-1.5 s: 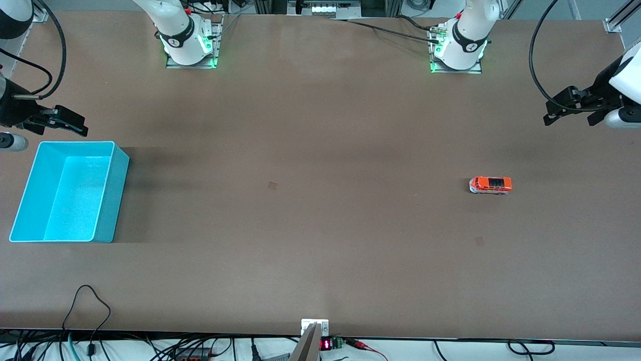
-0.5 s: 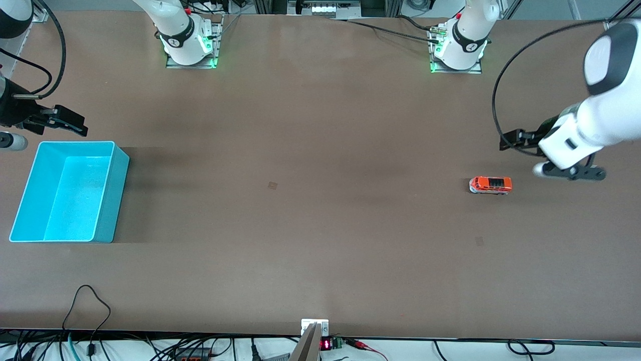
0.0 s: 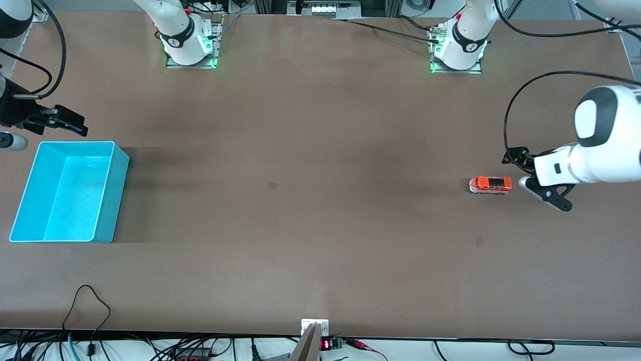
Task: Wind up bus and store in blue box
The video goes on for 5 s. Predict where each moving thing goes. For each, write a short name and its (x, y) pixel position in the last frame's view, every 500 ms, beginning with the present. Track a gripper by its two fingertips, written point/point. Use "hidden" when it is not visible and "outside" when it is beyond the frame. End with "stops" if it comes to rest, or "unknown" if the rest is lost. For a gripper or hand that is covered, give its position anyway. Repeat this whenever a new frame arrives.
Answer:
orange toy bus: (491, 186) (491, 186) (491, 186) (491, 186) (490, 185) (489, 185) (490, 185) (491, 185) (504, 187) (524, 188) (517, 187)
robot's left gripper: (504, 161)/(529, 178) (495, 168)/(510, 192) (496, 171)/(505, 197) (491, 171)/(497, 195) (493, 173)/(497, 192) (493, 176)/(495, 192) (493, 178)/(495, 192) (494, 179)/(496, 193) (506, 181)/(508, 194) (529, 182)/(531, 195) (538, 173)/(540, 192)

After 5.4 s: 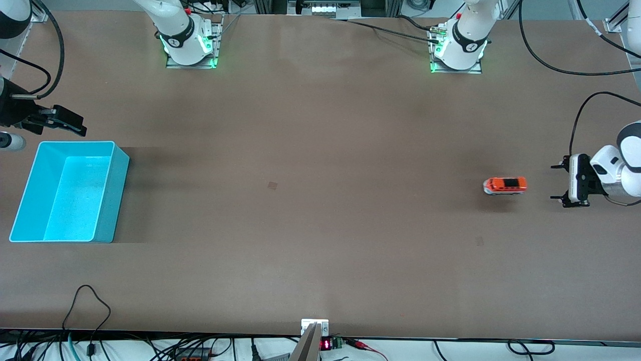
orange toy bus: (505, 186) (455, 187) (384, 187) (315, 188) (269, 189) (254, 190) stops
robot's left gripper: (553, 169)/(553, 196) (555, 166)/(555, 195) (538, 165)/(540, 197) (514, 165)/(524, 195) (500, 163)/(516, 192) (504, 157)/(537, 178) (551, 162)/(591, 166) (560, 148)/(601, 146) (554, 139)/(594, 138) (552, 132)/(591, 131) (553, 133)/(592, 132)
robot's right gripper: (43, 131)/(83, 132) (43, 131)/(83, 132) (43, 131)/(83, 132) (44, 131)/(83, 133) (48, 133)/(87, 135) (65, 141)/(102, 142) (122, 146)/(155, 134) (184, 172)/(205, 146) (232, 182)/(242, 154) (252, 194)/(257, 168) (255, 200)/(257, 174)

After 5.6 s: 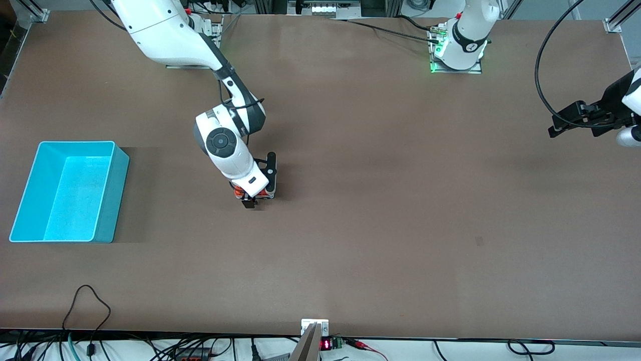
orange toy bus: (254, 190) (253, 191) hidden hidden (89, 204) (86, 201) stops
robot's right gripper: (257, 203)/(258, 178) (256, 200)/(258, 185) (240, 204)/(244, 189) (151, 215)/(164, 201) (64, 206)/(83, 199) (53, 196)/(71, 194) (76, 200)/(92, 199) (88, 198)/(103, 198) (84, 199)/(105, 198) (76, 203)/(104, 202) (46, 199)/(78, 197)

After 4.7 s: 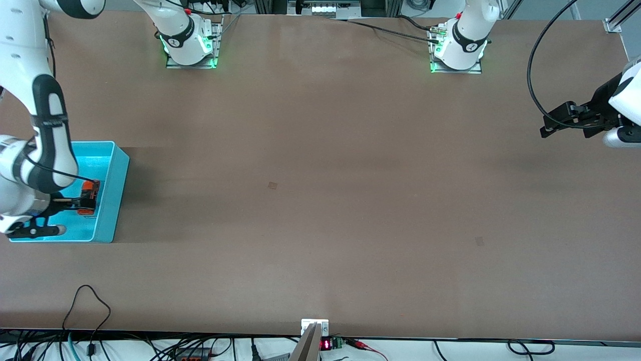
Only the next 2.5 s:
robot's right gripper: (66, 207)/(95, 205) (39, 190)/(74, 185) (44, 168)/(80, 159) (45, 156)/(81, 147) (69, 126)/(105, 124) (59, 140)/(96, 141)

